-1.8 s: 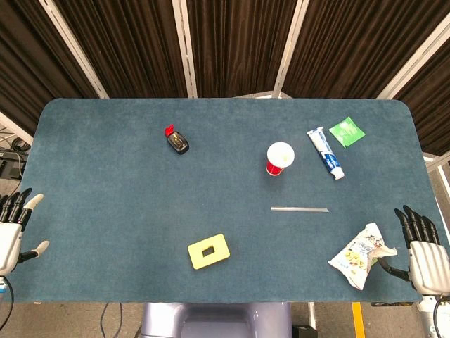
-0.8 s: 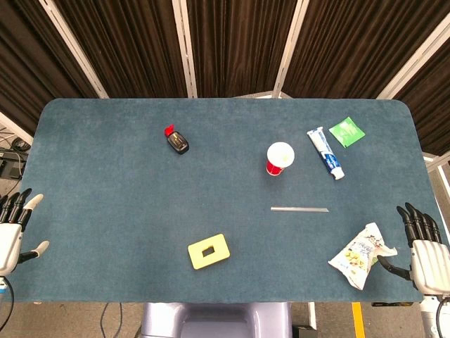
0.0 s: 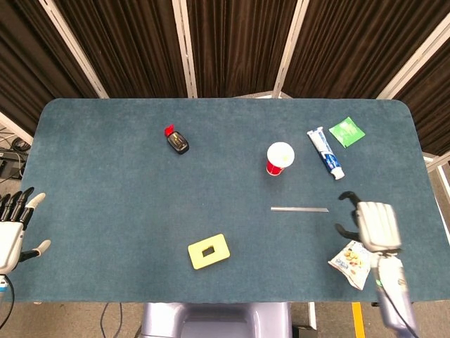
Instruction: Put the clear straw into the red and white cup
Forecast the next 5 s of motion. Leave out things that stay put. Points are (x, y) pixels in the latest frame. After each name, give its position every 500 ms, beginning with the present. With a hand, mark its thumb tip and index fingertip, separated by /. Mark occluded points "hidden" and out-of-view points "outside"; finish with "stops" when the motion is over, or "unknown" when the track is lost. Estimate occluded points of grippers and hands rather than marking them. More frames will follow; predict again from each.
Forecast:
clear straw: (300, 209) (300, 209) (300, 209) (300, 209) (300, 209) (300, 209) (299, 210) (296, 207) (302, 186) (309, 145) (310, 121)
right robot hand: (335, 225)/(339, 198) (311, 217)/(313, 198) (299, 213)/(300, 200) (295, 213)/(297, 203) (295, 211)/(297, 202) (295, 211)/(297, 206) (294, 212)/(296, 207) (292, 209)/(294, 204) (296, 186)/(299, 181) (304, 145)/(309, 142) (307, 119)/(313, 120)

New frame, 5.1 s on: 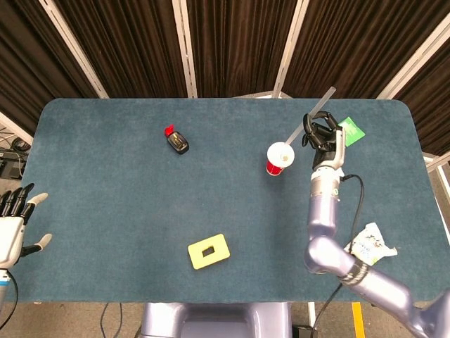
clear straw: (310, 117) (304, 133) (300, 137) (299, 137) (296, 135) (293, 135) (291, 137) (284, 150) hidden hidden hidden
right robot hand: (307, 115)/(313, 117) (302, 131)/(308, 132) (297, 135)/(303, 136) (296, 136)/(302, 136) (292, 134)/(298, 134) (289, 134)/(295, 135) (286, 136)/(292, 137) (284, 137)/(292, 137) (285, 137)/(293, 137) (319, 137)/(330, 130) (335, 171)/(374, 122)

